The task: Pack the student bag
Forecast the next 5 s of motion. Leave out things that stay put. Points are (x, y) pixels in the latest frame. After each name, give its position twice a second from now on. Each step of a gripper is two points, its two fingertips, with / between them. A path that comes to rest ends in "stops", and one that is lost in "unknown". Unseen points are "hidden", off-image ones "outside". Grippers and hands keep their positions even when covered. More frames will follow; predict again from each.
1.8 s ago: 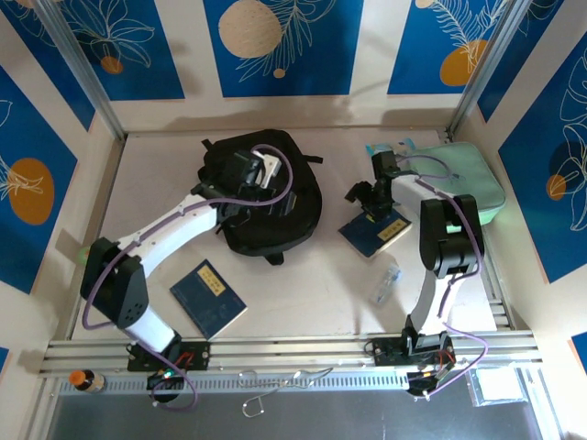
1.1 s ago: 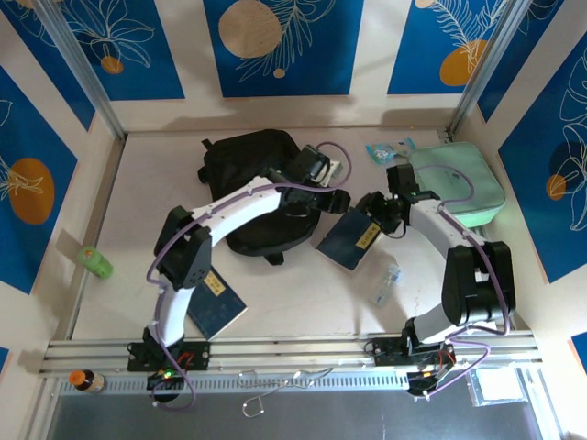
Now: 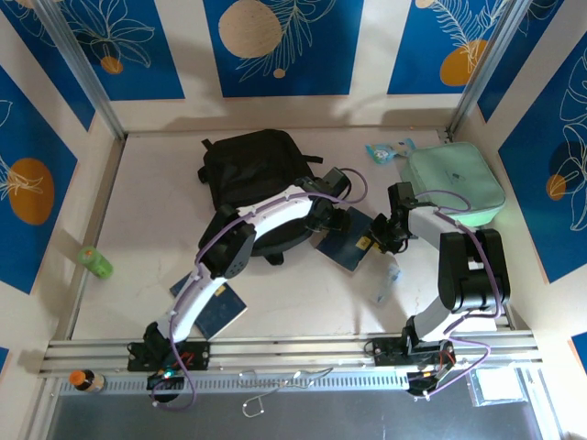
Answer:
dark blue book with yellow label: (349, 238) (349, 238) (349, 238) (353, 232) (351, 230) (349, 228) (347, 225) (344, 220) (342, 214) (319, 198) (282, 174)
robot's left gripper: (329, 227)/(343, 230) (330, 228)/(340, 230) (333, 230)/(343, 231) (336, 223)/(344, 223) (338, 218)/(347, 217) (333, 219)/(340, 218) (321, 223)/(336, 222) (328, 228)/(339, 226) (335, 219)/(337, 219) (289, 191)/(290, 190) (253, 175)/(254, 173)
robot's right gripper: (369, 240)/(375, 246) (370, 242)/(379, 249) (369, 245)/(374, 249) (372, 233)/(376, 237) (368, 223)/(372, 226) (370, 224)/(371, 225) (369, 224)/(370, 225) (369, 224)/(370, 225) (369, 220)/(374, 224) (344, 190)/(354, 205) (303, 175)/(310, 198)

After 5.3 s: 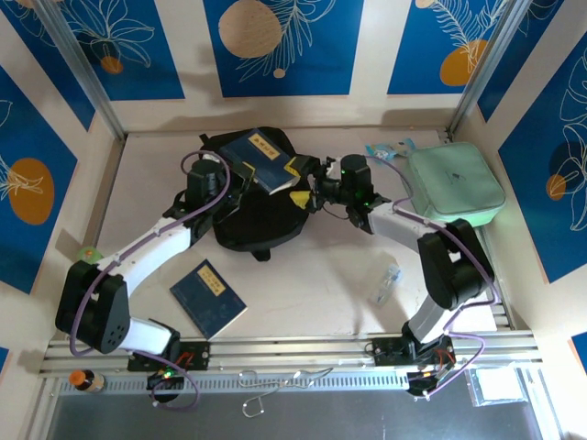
dark blue book with yellow label: (260, 160) (260, 151) (279, 166) (305, 168) (330, 169) (351, 171) (360, 172) (363, 174) (363, 176) (364, 176) (360, 181)
robot's left gripper: (250, 171)/(250, 169) (250, 162)/(250, 161) (239, 191)/(252, 177) (274, 219)/(290, 217) (288, 225)/(295, 226) (296, 223)/(296, 223) (315, 201)/(316, 202) (296, 211)/(305, 217) (300, 221)/(304, 225) (299, 225)/(305, 231) (298, 226)/(298, 226)
robot's right gripper: (287, 168)/(292, 192) (278, 160)/(280, 172) (298, 173)/(298, 175) (339, 171)/(340, 173) (355, 179)/(356, 181) (364, 181)/(365, 182) (376, 181)/(376, 182) (376, 184)/(377, 186) stops

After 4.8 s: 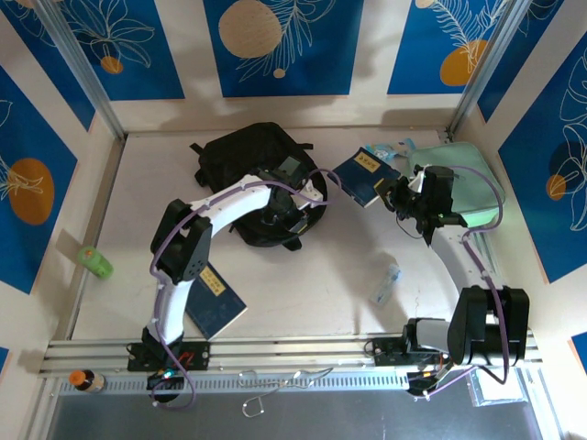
dark blue book with yellow label: (364, 177) (353, 188) (337, 198) (308, 199) (291, 182) (280, 179) hidden hidden hidden hidden hidden
dark blue book with yellow label: (208, 299) (208, 299) (208, 299) (208, 299) (208, 299) (208, 299) (208, 299) (208, 299) (208, 299) (211, 281) (214, 264)
robot's left gripper: (299, 227)/(300, 229) (293, 203)/(293, 203) (290, 168)/(290, 169) (296, 165)/(296, 165) (297, 165)/(297, 165) (296, 164)/(297, 164) (291, 165)/(296, 167) (248, 215)/(275, 218) (201, 277)/(233, 270) (212, 274)/(241, 263) (207, 242)/(235, 230)
robot's right gripper: (377, 187)/(378, 188) (381, 189)/(382, 190) (349, 210)/(350, 211) (324, 202)/(325, 204) (309, 190)/(310, 192) (293, 186)/(297, 192) (315, 190)/(325, 205) (341, 179)/(359, 196) (319, 176)/(344, 192) (318, 174)/(341, 189) (295, 179)/(317, 188)

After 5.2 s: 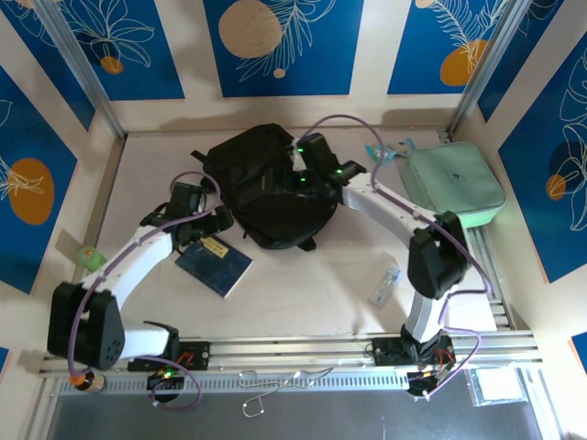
dark blue book with yellow label: (214, 263) (214, 263) (214, 263) (215, 258) (217, 253) (218, 248) (215, 247) (213, 212) (233, 177) (257, 162) (266, 160)
robot's left gripper: (197, 232)/(225, 220) (180, 275)/(197, 260) (189, 276)/(200, 263) (193, 277)/(204, 262) (194, 269)/(206, 256) (202, 251)/(210, 243) (203, 252)/(204, 251) (196, 217)/(197, 215) (224, 176)/(225, 174) (247, 168)/(248, 167) (251, 170)/(251, 167)
robot's right gripper: (269, 185)/(291, 187) (221, 233)/(234, 227) (229, 246)/(236, 243) (231, 248)/(237, 246) (234, 246)/(238, 244) (235, 243)/(238, 242) (235, 242)/(238, 241) (248, 188)/(262, 188) (282, 184)/(297, 198) (278, 168)/(284, 188) (279, 170)/(280, 174)

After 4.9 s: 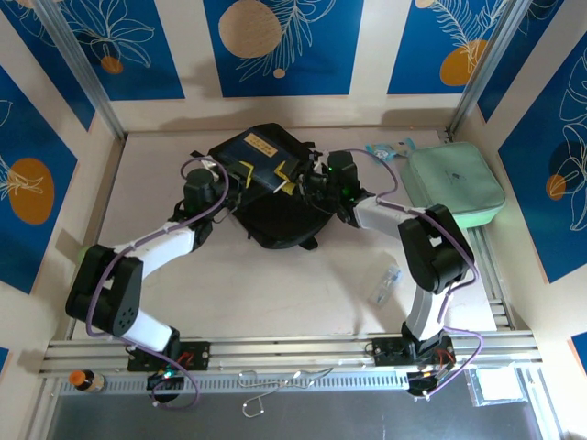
dark blue book with yellow label: (259, 160) (297, 160) (352, 159) (363, 164) (375, 169) (378, 170) (380, 170) (369, 178) (339, 193) (319, 197) (311, 193)
robot's left gripper: (251, 169)/(251, 167) (261, 182)/(273, 171) (301, 200)/(318, 200) (324, 205)/(334, 207) (326, 212)/(333, 213) (324, 209)/(330, 211) (327, 211)/(327, 211) (302, 175)/(302, 175) (303, 164)/(303, 164) (310, 165)/(310, 165) (310, 165)/(311, 165)
robot's right gripper: (277, 170)/(280, 179) (312, 168)/(313, 170) (361, 169)/(363, 171) (384, 177)/(385, 179) (386, 180)/(387, 182) (386, 180)/(387, 182) (388, 181)/(389, 182) (386, 186)/(387, 188) (346, 207)/(347, 209) (328, 206)/(330, 208) (323, 196)/(325, 198)

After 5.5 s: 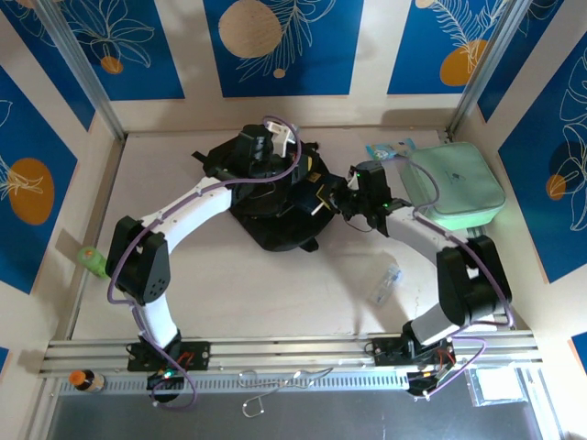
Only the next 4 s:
dark blue book with yellow label: (302, 188) (286, 182) (283, 182) (283, 182) hidden hidden hidden hidden hidden
robot's left gripper: (311, 162)/(311, 162) (309, 161)/(309, 161) (305, 159)/(306, 159) (291, 170)/(304, 169) (233, 205)/(247, 197) (229, 214)/(234, 209) (236, 210)/(239, 206) (236, 207)/(239, 204) (241, 202)/(241, 201)
robot's right gripper: (319, 194)/(320, 196) (296, 186)/(298, 188) (299, 195)/(307, 207) (344, 184)/(356, 201) (348, 192)/(364, 210) (343, 193)/(359, 210) (340, 197)/(357, 213) (332, 210)/(345, 223) (331, 217)/(341, 226)

